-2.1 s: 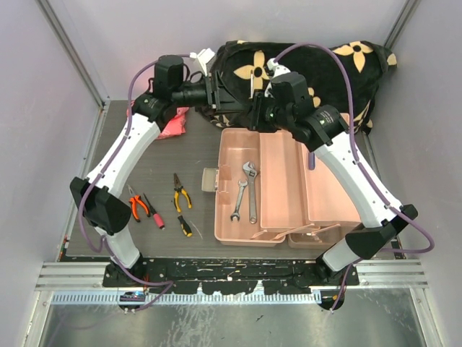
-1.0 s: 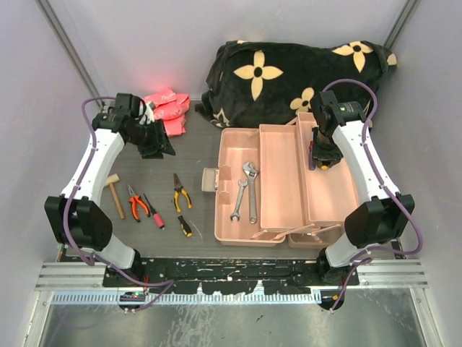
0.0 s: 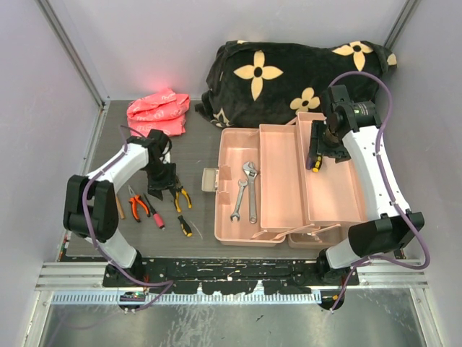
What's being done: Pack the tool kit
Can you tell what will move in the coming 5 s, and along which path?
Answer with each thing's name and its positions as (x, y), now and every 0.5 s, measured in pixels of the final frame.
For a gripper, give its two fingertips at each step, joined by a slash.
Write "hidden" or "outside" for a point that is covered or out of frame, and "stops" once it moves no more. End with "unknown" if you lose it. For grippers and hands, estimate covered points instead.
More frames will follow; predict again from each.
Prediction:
yellow-handled pliers: (180, 192) (180, 192) (181, 192) (194, 114) (244, 143) (267, 158) (278, 160) stops
robot's left gripper: (163, 199)/(175, 197) (169, 199)/(178, 199) (175, 197)/(176, 197) (188, 118)/(189, 118) (243, 138)/(244, 139) (264, 160)/(265, 161) (275, 162)/(276, 163) (273, 153)/(283, 157) (166, 122)/(178, 116) (170, 210)/(182, 200) (172, 221)/(183, 211)
robot's right gripper: (316, 159)/(337, 161) (317, 153)/(338, 156) (316, 153)/(337, 156) (315, 151)/(336, 154) (316, 152)/(337, 156) (318, 156)/(338, 161) (318, 163)/(339, 168) stops

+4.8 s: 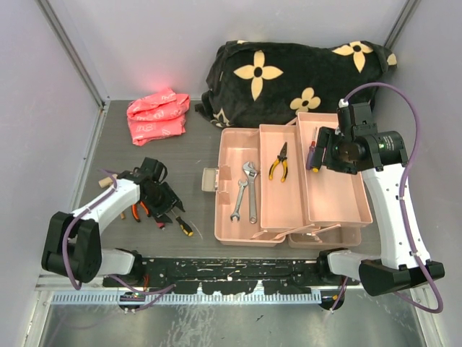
black and yellow screwdriver: (180, 221) (180, 221) (194, 176) (228, 140) (247, 122) (249, 120) (280, 113) (320, 145) (330, 158) stops
robot's left gripper: (172, 220)/(183, 210) (174, 223)/(183, 215) (185, 196)/(186, 195) (224, 106)/(225, 106) (249, 122)/(250, 122) (250, 121)/(250, 121) (230, 108)/(236, 104) (170, 122)/(179, 118) (149, 159)/(159, 155) (152, 210)/(161, 204) (155, 224)/(163, 217)
robot's right gripper: (315, 164)/(336, 168) (315, 165)/(337, 169) (315, 162)/(337, 166) (274, 128)/(292, 132) (236, 132)/(254, 131) (246, 137)/(253, 136) (264, 133)/(271, 133) (329, 156)/(337, 158) (328, 168)/(336, 170) (322, 160)/(342, 164) (326, 152)/(347, 157)

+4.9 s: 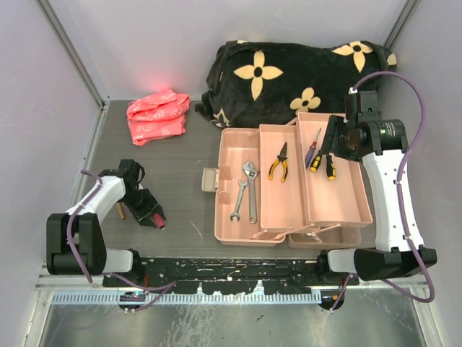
red-handled screwdriver: (154, 212) (154, 212) (156, 209) (185, 172) (215, 133) (217, 132) hidden hidden (342, 154) (343, 155) (348, 160)
robot's left gripper: (156, 226)/(164, 219) (154, 218)/(162, 212) (158, 213)/(159, 212) (195, 162)/(197, 161) (217, 135)/(218, 135) (220, 135)/(221, 135) (219, 135)/(225, 132) (185, 129)/(193, 123) (165, 152)/(176, 147) (147, 170)/(160, 167) (131, 201)/(143, 198)
robot's right gripper: (326, 152)/(347, 157) (325, 152)/(347, 157) (324, 151)/(346, 156) (292, 121)/(308, 125) (230, 148)/(246, 147) (214, 153)/(230, 151) (220, 150)/(226, 149) (316, 127)/(323, 129) (336, 167)/(344, 168) (341, 170)/(349, 171) (331, 170)/(354, 173)

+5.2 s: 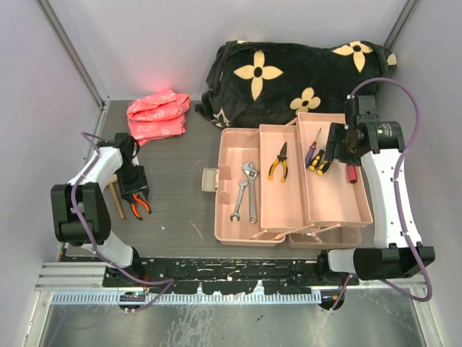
orange-handled pliers: (136, 202) (137, 199) (152, 180) (218, 138) (265, 159) (279, 184) (283, 197) (284, 205) stops
robot's left gripper: (135, 203)/(146, 199) (141, 207)/(149, 204) (146, 179)/(147, 178) (221, 147)/(222, 147) (271, 178)/(272, 178) (286, 199)/(287, 199) (291, 212)/(293, 212) (289, 220)/(295, 220) (265, 144)/(276, 143) (120, 172)/(131, 166) (104, 195)/(118, 189)
robot's right gripper: (332, 160)/(356, 163) (337, 151)/(362, 156) (338, 153)/(363, 158) (339, 150)/(364, 156) (341, 156)/(366, 164) (341, 158)/(366, 165) (341, 164)/(366, 172) (342, 170)/(367, 177) (341, 168)/(366, 176) (340, 165)/(366, 172) (332, 163)/(361, 170)

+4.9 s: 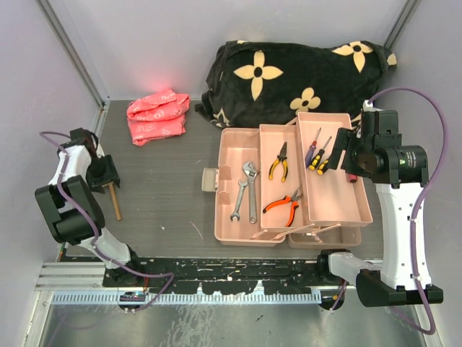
wooden mallet: (113, 196) (116, 188) (125, 150) (219, 134) (243, 178) (248, 192) (250, 198) (250, 198) (250, 198) (250, 198) (244, 197)
robot's left gripper: (105, 192)/(118, 186) (113, 196)/(116, 195) (124, 155)/(126, 154) (220, 133)/(221, 132) (245, 179)/(246, 179) (245, 190)/(248, 190) (247, 173)/(258, 171) (209, 130)/(223, 129) (205, 149)/(219, 149) (215, 159)/(225, 159) (216, 157)/(217, 157)
robot's right gripper: (333, 163)/(361, 170) (331, 164)/(359, 170) (331, 164)/(359, 171) (332, 167)/(361, 174) (332, 171)/(361, 178) (333, 172)/(361, 180) (332, 174)/(360, 182) (333, 168)/(362, 175) stops

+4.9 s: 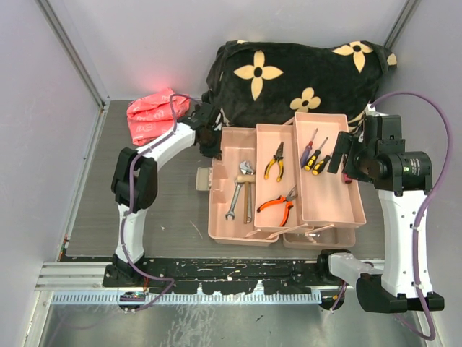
black and yellow screwdriver: (315, 155) (291, 153) (281, 153) (278, 153) (276, 154) (274, 155) (275, 149) (271, 146) (277, 145) (274, 143) (271, 142)
yellow-handled pliers: (276, 162) (254, 160) (244, 160) (241, 160) (239, 161) (238, 161) (240, 157) (235, 154) (240, 153) (239, 151) (236, 151)
black and yellow screwdriver: (326, 160) (301, 158) (292, 157) (288, 158) (286, 160) (284, 160) (286, 155) (282, 151) (286, 151) (283, 148) (279, 147)
red-handled screwdriver: (346, 163) (321, 162) (311, 161) (306, 161) (305, 163) (304, 164) (301, 156) (290, 149) (293, 148) (289, 146) (285, 145)
orange-handled pliers: (279, 205) (254, 203) (246, 203) (243, 204) (239, 204) (237, 204) (239, 200) (236, 196) (243, 196) stops
wooden mallet: (246, 197) (225, 194) (217, 196) (214, 197) (212, 196) (210, 196) (217, 193) hidden hidden hidden hidden
pink cantilever toolbox: (284, 181) (259, 180) (251, 180) (247, 180) (244, 181) (242, 181) (251, 177) (252, 172) (261, 170) (263, 167) (262, 166)
purple-handled screwdriver: (308, 148) (285, 147) (274, 146) (271, 147) (269, 148) (268, 149) (268, 143) (262, 140) (261, 137) (264, 139) (260, 137)
silver open-ended spanner: (235, 199) (214, 197) (206, 199) (204, 199) (201, 198) (199, 197) (207, 196) (208, 194) (217, 193) stops
silver adjustable wrench: (248, 191) (227, 188) (219, 189) (216, 190) (214, 190) (212, 189) (219, 188) hidden hidden hidden hidden
robot's left gripper: (218, 158)/(219, 158) (199, 155)/(200, 155) (189, 157)/(190, 157) (180, 159)/(190, 160) (178, 160)/(189, 161) (178, 162)/(190, 162) (172, 161)/(194, 160) (167, 156)/(188, 150) (145, 157)/(164, 145) (156, 164)/(174, 152) (178, 157)/(196, 148)
robot's right gripper: (333, 167)/(363, 174) (331, 169)/(361, 176) (332, 160)/(361, 168) (315, 172)/(338, 180) (300, 195)/(319, 204) (302, 207)/(304, 208) (319, 196)/(321, 197) (323, 183)/(325, 183) (330, 171)/(333, 171) (328, 164)/(331, 164) (320, 158)/(323, 157)

